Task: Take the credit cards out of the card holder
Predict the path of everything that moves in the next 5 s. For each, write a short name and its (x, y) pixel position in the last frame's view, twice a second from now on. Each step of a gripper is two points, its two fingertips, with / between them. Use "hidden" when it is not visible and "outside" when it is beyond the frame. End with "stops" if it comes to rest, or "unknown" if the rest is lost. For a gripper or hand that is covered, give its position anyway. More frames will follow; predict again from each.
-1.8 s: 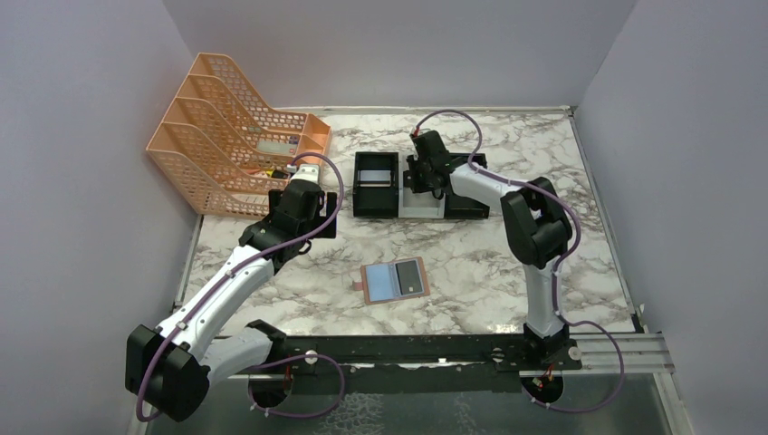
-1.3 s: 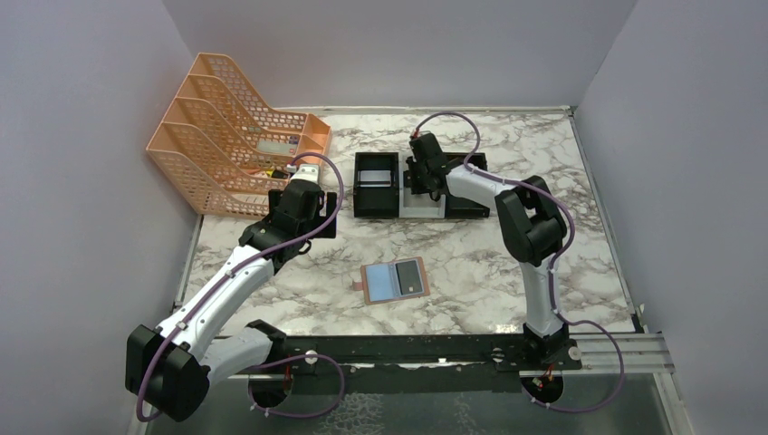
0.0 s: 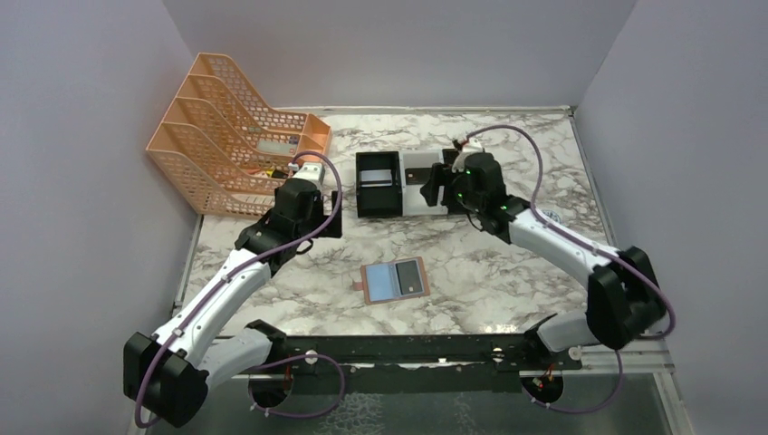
robot's left gripper: (303, 216)/(339, 219) (352, 237)/(379, 235) (377, 262)/(401, 258) (387, 269)/(411, 265) (393, 270)/(405, 268) (396, 275)/(402, 274) stops
robot's right gripper: (421, 189)/(445, 186) (418, 252)/(441, 249) (417, 274)/(426, 275) (416, 276)/(421, 278) (414, 277)/(419, 278) stops

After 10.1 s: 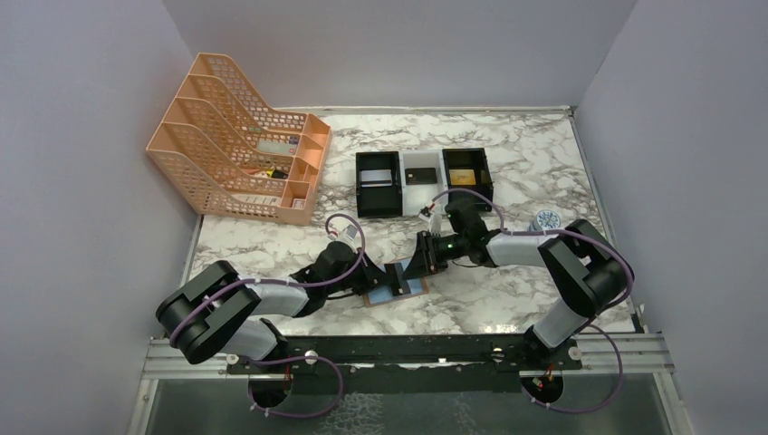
black credit card: (396, 279) (396, 279) (396, 279) (394, 279) (388, 276) (379, 271) (370, 264) (365, 259) (361, 256) (367, 258) (375, 248)
robot's left gripper: (393, 279)/(393, 279) (393, 278)/(393, 278) (392, 279)/(392, 279) (390, 283)/(393, 281) (393, 280)/(393, 280) (378, 275)/(378, 275) (368, 272)/(369, 272) (361, 259)/(361, 258) (360, 259)/(360, 259) (366, 261)/(366, 261) (372, 249)/(372, 249)
robot's right gripper: (403, 277)/(407, 277) (401, 276)/(406, 276) (401, 281)/(406, 281) (401, 280)/(406, 281) (401, 279)/(406, 281) (405, 276)/(411, 276) (406, 262)/(416, 262) (408, 267)/(422, 267) (406, 271)/(419, 272) (406, 274)/(418, 275) (423, 236)/(441, 236)

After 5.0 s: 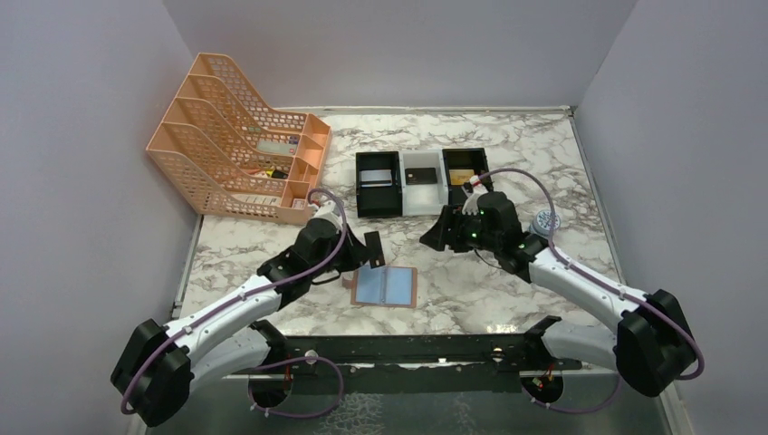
black credit card: (374, 249) (387, 240) (397, 242) (400, 242) (407, 220) (422, 181) (427, 173) (421, 175) stops
robot's left gripper: (372, 252)/(373, 252) (386, 244)/(386, 244) (391, 244)/(391, 244) (397, 246)/(397, 246) (388, 245)/(398, 250) (359, 247)/(383, 247) (352, 253)/(378, 253) stops
robot's right gripper: (422, 238)/(439, 238) (413, 245)/(419, 240) (413, 251)/(411, 246) (406, 251)/(405, 250) (402, 223)/(402, 222) (427, 185)/(429, 184) (434, 174)/(436, 173) (429, 170)/(430, 169) (428, 171)/(429, 170) (426, 176)/(430, 169) (423, 179)/(429, 169)

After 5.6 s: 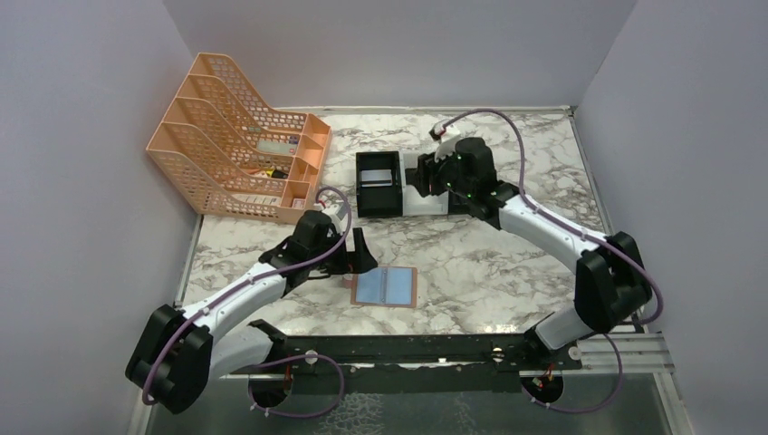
robot's left gripper: (351, 264)/(377, 264) (357, 276)/(379, 277) (357, 278)/(377, 279) (362, 279)/(371, 280) (364, 280)/(370, 281) (364, 281)/(370, 282) (356, 271)/(374, 274) (330, 231)/(365, 233) (268, 199)/(308, 189) (259, 192)/(300, 180) (259, 191)/(300, 180)
robot's right gripper: (409, 181)/(423, 175) (409, 268)/(417, 269) (407, 281)/(414, 282) (406, 285)/(409, 286) (391, 276)/(392, 276) (395, 275)/(397, 275) (414, 271)/(422, 270) (442, 224)/(469, 223) (481, 157)/(518, 154) stops

